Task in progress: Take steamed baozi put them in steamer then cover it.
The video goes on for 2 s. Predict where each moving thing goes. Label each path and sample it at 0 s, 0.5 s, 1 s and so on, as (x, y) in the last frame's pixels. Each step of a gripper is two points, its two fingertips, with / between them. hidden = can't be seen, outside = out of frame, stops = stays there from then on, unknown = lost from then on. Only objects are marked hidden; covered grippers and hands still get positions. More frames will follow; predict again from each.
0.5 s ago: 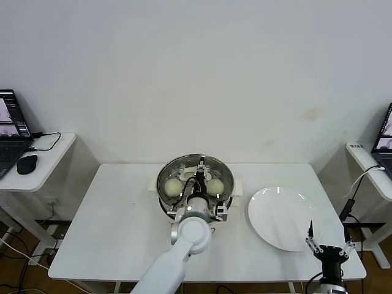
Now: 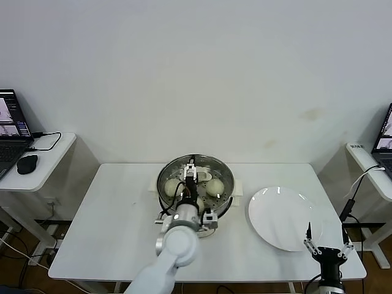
robot's left gripper: (198, 157)/(200, 175) (175, 162)/(185, 181) (123, 177)/(151, 187) (100, 206)/(129, 208) (95, 219)/(123, 218)
robot's right gripper: (346, 227)/(314, 223) (349, 228)/(317, 224) (346, 230)/(315, 227) (340, 230)/(309, 228) (335, 228)/(305, 227)

